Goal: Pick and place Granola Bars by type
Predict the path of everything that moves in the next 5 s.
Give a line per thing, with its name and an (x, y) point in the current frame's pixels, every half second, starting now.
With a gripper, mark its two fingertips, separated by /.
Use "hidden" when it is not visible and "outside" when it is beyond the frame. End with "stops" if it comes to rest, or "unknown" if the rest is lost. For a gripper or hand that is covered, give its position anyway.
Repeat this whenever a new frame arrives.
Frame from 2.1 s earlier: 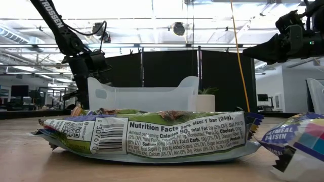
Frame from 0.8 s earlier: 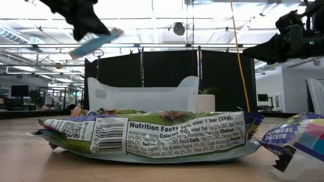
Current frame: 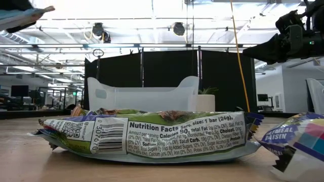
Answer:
blue-wrapped granola bar: (18, 17) (10, 35) hidden hidden hidden hidden hidden hidden hidden hidden hidden
robot's left gripper: (35, 16)/(35, 15) (15, 35)/(15, 35) outside outside outside outside outside (77, 39)/(80, 39) (71, 64)/(79, 70) (85, 77)/(91, 79) (84, 88)/(90, 90)

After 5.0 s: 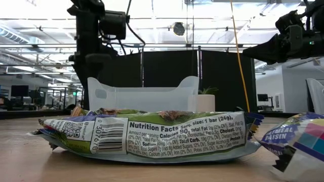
orange and green granola bar: (85, 113) (85, 113) (85, 113) (85, 113) (85, 113) (85, 113) (85, 113) (85, 113) (85, 113) (86, 113) (90, 103)
robot's left gripper: (84, 88)/(90, 90) (85, 98)/(90, 101) (97, 85)/(101, 81) (96, 78)/(95, 71) (80, 99)/(82, 94) (74, 103)/(75, 99) (72, 104)/(75, 102) (76, 112)/(80, 111) (79, 116)/(83, 116) (83, 115)/(84, 115) (90, 106)/(90, 106)

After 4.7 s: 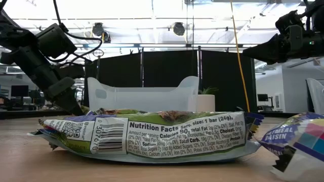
orange and green granola bar: (87, 112) (93, 98) (69, 44) hidden hidden hidden hidden hidden hidden hidden hidden
robot's left gripper: (83, 114)/(84, 115) (89, 92)/(90, 92) (59, 41)/(59, 40) outside outside outside outside (28, 7)/(30, 1) (89, 37)/(95, 38) (76, 42)/(82, 41) (75, 58)/(80, 55)

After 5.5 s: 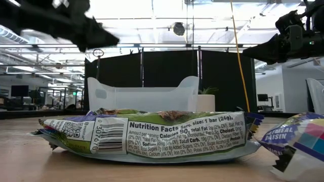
robot's left gripper: (117, 44)/(118, 41) (118, 75)/(121, 72) (112, 97)/(116, 96) (115, 108)/(120, 106) (119, 116)/(124, 114) (129, 112)/(133, 109) (130, 113)/(134, 110) (125, 116)/(130, 114) (110, 120)/(115, 120) (99, 120)/(104, 121) (101, 121)/(101, 121)

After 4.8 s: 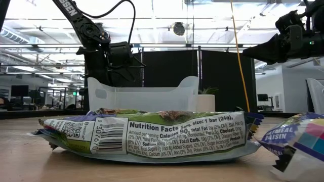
orange and green granola bar: hidden hidden hidden hidden (97, 52) (90, 42) (81, 39) (74, 44) (67, 49) (55, 48) (40, 43)
robot's left gripper: (100, 120)/(102, 121) (101, 121)/(101, 121) (101, 121)/(101, 121) (101, 121)/(102, 121) (109, 78)/(109, 78) (96, 38)/(96, 38) (92, 38)/(92, 38) (95, 27)/(95, 26) (74, 42)/(74, 42) (75, 45)/(75, 45) (57, 16)/(56, 16)

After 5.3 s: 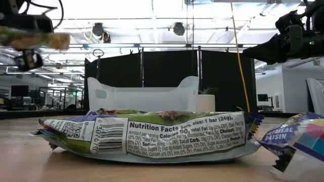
orange and green granola bar: (31, 39) (21, 39) (2, 54) hidden hidden hidden hidden hidden hidden hidden hidden
robot's left gripper: (47, 42)/(47, 42) (32, 50)/(32, 50) outside outside outside outside (45, 46)/(46, 42) (64, 54)/(65, 53) (61, 61)/(61, 61) (58, 21)/(57, 20) (88, 46)/(88, 45)

